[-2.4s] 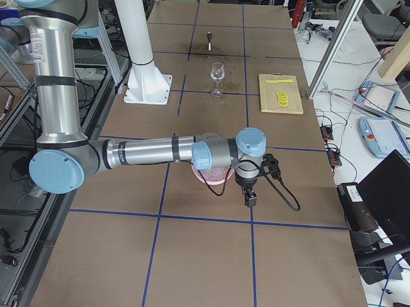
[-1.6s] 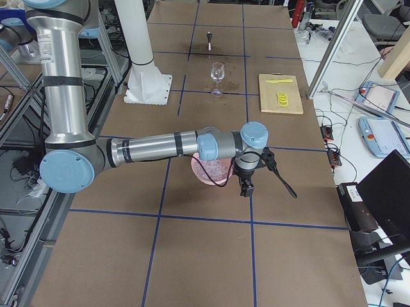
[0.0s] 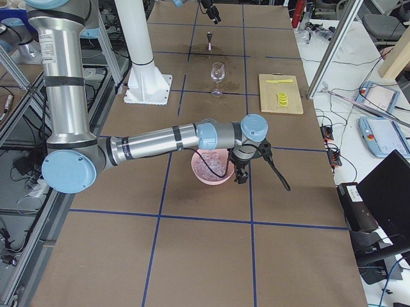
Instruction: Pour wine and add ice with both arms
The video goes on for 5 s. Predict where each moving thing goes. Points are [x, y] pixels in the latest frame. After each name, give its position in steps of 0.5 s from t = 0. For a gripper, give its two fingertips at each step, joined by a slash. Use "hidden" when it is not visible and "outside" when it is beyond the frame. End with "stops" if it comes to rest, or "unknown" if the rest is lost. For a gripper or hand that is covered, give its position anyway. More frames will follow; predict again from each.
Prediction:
robot's left gripper: [221, 17]/[218, 20] [219, 16]/[215, 19] [214, 21]/[210, 26] [211, 24]/[207, 29] [208, 29]/[204, 34] [209, 32]/[206, 38] [210, 34]/[207, 40] [211, 35]/[208, 40] [213, 34]/[211, 40] [213, 36]/[212, 41] [213, 38]/[213, 40]

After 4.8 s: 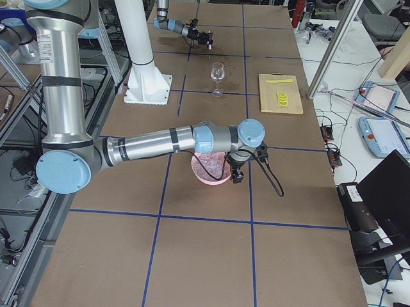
steel jigger: [209, 41] [209, 41] [212, 43] [215, 47] [219, 51] stops
robot's left gripper: [213, 38]/[212, 40] [213, 39]/[213, 41] [214, 40]/[213, 42] [219, 46]/[217, 48] [225, 51]/[224, 53] [228, 49]/[227, 53] [228, 53]/[226, 57] [228, 52]/[226, 55] [227, 51]/[226, 54] stops
robot's right gripper: [226, 158]/[232, 178] [227, 155]/[233, 175] [229, 144]/[236, 163] stops

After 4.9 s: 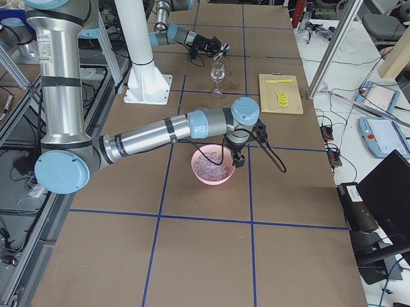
steel jigger: [222, 52] [224, 49] [225, 45] [223, 37] [220, 33] [217, 33] [216, 37] [214, 39] [214, 41] stops
robot's left gripper: [229, 50]/[227, 52] [230, 47]/[228, 50] [233, 42]/[231, 45] [230, 31]/[229, 34] [225, 26]/[224, 28] [221, 31]/[220, 32] [220, 35]/[218, 37] [218, 38]/[217, 39] [217, 39]/[216, 41] stops

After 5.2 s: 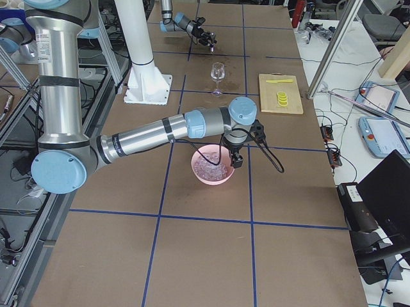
clear ice cube: [216, 163] [216, 163] [216, 163] [216, 163] [216, 163] [216, 163] [216, 163] [216, 163] [216, 137] [216, 108] [216, 80]
robot's left gripper: [217, 39]/[213, 43] [213, 38]/[207, 43] [204, 32]/[196, 36] [205, 25]/[198, 28] [210, 19]/[204, 23] [218, 15]/[211, 19] [219, 14]/[213, 18] [220, 14]/[213, 18] [220, 13]/[214, 17] [224, 7]/[219, 12] [229, 5]/[225, 10]
robot's right gripper: [225, 145]/[232, 164] [225, 145]/[232, 164] [225, 145]/[232, 164] [220, 145]/[224, 163] [213, 150]/[216, 167] [213, 155]/[215, 171] [211, 162]/[212, 171] [212, 161]/[213, 166] [223, 138]/[224, 143] [233, 104]/[234, 108] [220, 74]/[220, 78]

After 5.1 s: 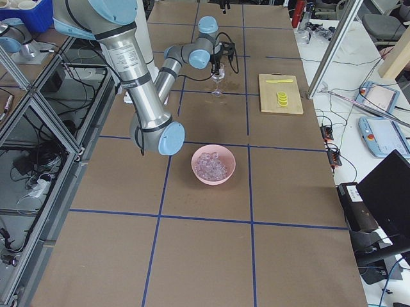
clear ice cube: [217, 75] [216, 65] [217, 67] [218, 76] hidden hidden hidden [218, 76] stops
robot's left gripper: [230, 5]/[226, 10] [232, 5]/[228, 9] [231, 5]/[227, 9] [231, 5]/[227, 9] [233, 3]/[229, 9] [234, 2]/[230, 7] outside outside outside stops
robot's right gripper: [217, 70]/[217, 74] [213, 61]/[212, 64] [214, 60]/[214, 64] [216, 58]/[214, 67] [225, 71]/[222, 85] [238, 113]/[239, 128] [245, 162]/[250, 181] [235, 196]/[240, 218] [239, 185]/[244, 207] [245, 178]/[250, 199] [242, 181]/[247, 202]

